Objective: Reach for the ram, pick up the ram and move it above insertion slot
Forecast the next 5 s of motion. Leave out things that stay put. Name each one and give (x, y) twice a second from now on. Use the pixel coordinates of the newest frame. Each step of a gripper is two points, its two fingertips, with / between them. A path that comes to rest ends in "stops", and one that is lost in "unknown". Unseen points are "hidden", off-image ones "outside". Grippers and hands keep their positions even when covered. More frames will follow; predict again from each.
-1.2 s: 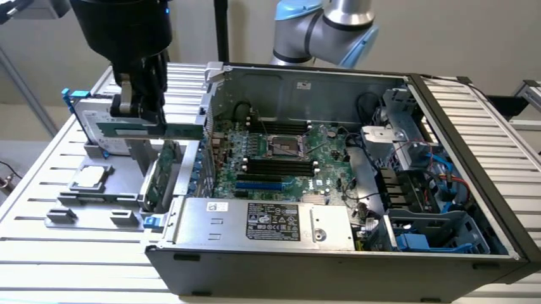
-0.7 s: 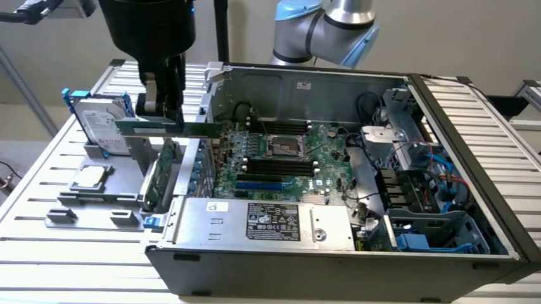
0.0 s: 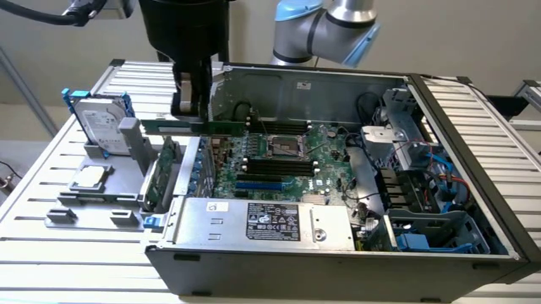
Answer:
green RAM stick: (193, 127) (206, 125) (217, 121) (225, 116) (233, 111) (243, 107) (256, 104) (269, 102) (280, 102) (290, 102) (293, 103)
gripper: (205, 127)/(205, 129) (221, 126)/(221, 128) (230, 122)/(230, 124) (237, 116)/(237, 118) (244, 110)/(244, 112) (252, 107)/(252, 108) (264, 104)/(265, 106) (278, 102)/(278, 104) (290, 102)/(290, 103) (298, 102)/(298, 103) (302, 103)/(302, 105)

